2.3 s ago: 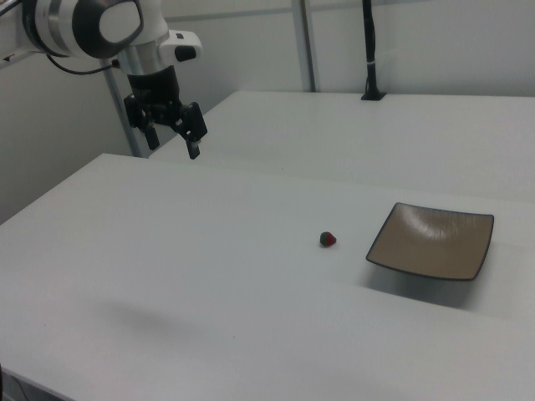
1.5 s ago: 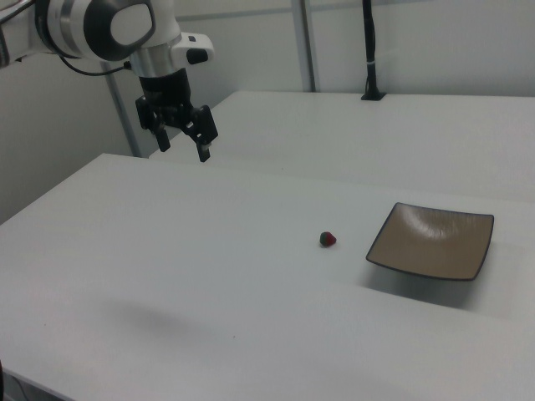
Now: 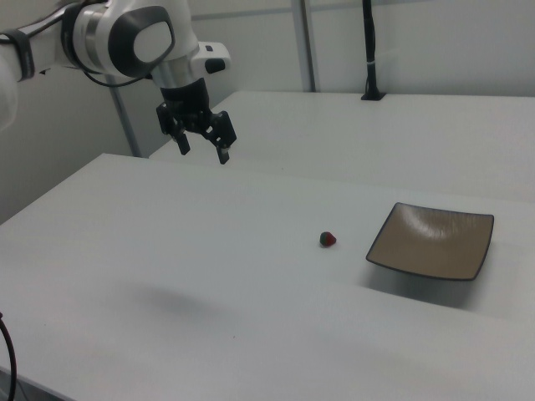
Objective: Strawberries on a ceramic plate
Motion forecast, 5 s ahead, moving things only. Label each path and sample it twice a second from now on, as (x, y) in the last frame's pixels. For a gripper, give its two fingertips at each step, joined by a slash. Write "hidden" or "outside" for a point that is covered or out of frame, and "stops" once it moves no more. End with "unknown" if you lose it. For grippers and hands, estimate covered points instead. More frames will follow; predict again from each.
red strawberry: (328, 239) (328, 239) (328, 239) (328, 239) (328, 239) (328, 239) (328, 239) (328, 234) (330, 225) (331, 216) (330, 202)
gripper: (224, 162)/(188, 154) (243, 166)/(207, 160) (265, 174)/(230, 168) (294, 184)/(260, 178) (325, 208)/(291, 201) (339, 231)/(307, 224) (344, 238)/(313, 232) (340, 241)/(321, 238) (337, 240)/(326, 238) (337, 222)/(326, 221) (335, 201)/(323, 200)

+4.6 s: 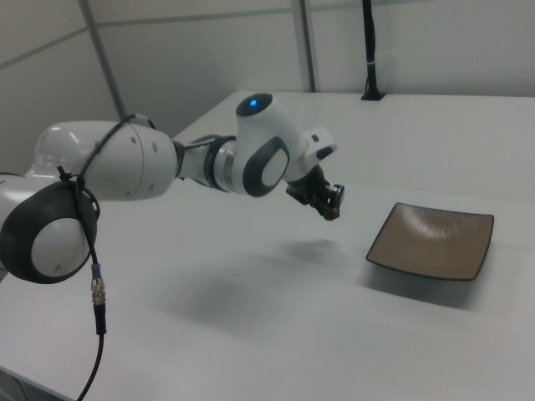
red strawberry: (331, 214) (333, 200) (363, 207) (397, 221) (433, 240) (438, 247) stops
gripper: (337, 216)/(325, 214) (336, 201)/(323, 200) (361, 204)/(347, 204) (413, 221)/(398, 221) (448, 242)/(432, 243) (439, 243)/(424, 243) (447, 231)/(409, 233) (435, 202)/(390, 204) (372, 178)/(324, 174) (294, 159)/(249, 149) (213, 157)/(171, 149)

